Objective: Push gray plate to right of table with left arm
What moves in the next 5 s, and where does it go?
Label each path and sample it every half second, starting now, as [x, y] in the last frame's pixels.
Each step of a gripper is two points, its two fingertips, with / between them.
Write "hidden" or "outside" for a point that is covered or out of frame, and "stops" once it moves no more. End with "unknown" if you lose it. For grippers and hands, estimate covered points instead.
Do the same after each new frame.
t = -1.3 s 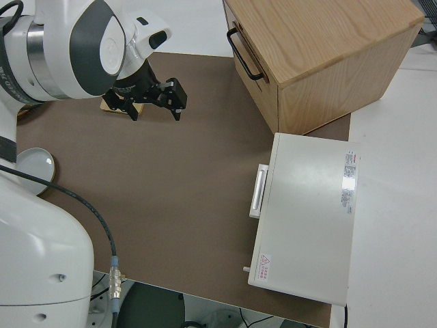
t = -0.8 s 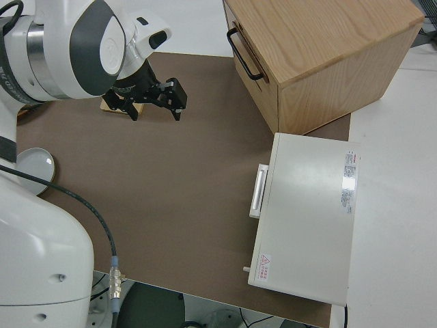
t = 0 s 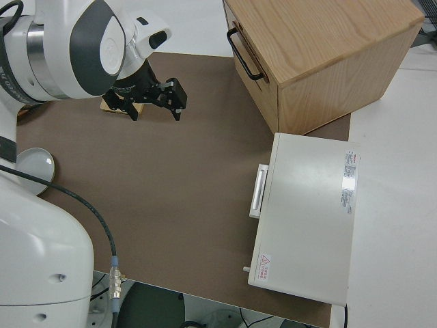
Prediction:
gray plate: [30, 173] [30, 173] [30, 173] [30, 173] [30, 173] [30, 173] [31, 173] [39, 175] [49, 177] [71, 179] [99, 181]
left gripper: outside outside outside outside outside [10, 179]/[20, 169] [12, 176]/[17, 172] [20, 176]/[22, 172] [30, 176]/[32, 173] [52, 179]/[53, 175] [78, 182]/[80, 179]

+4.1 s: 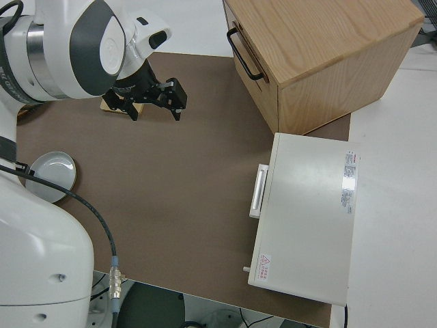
gray plate: [51, 177] [79, 180] [106, 182] [137, 182] [154, 183] [163, 185] stops
left gripper: [32, 176]/[34, 173] [59, 180]/[60, 176] [85, 183]/[87, 180] [114, 185]/[116, 182] [131, 187]/[132, 184] [140, 189]/[142, 186] [132, 185]/[145, 182] [112, 175]/[138, 172] [93, 163]/[119, 162] outside outside

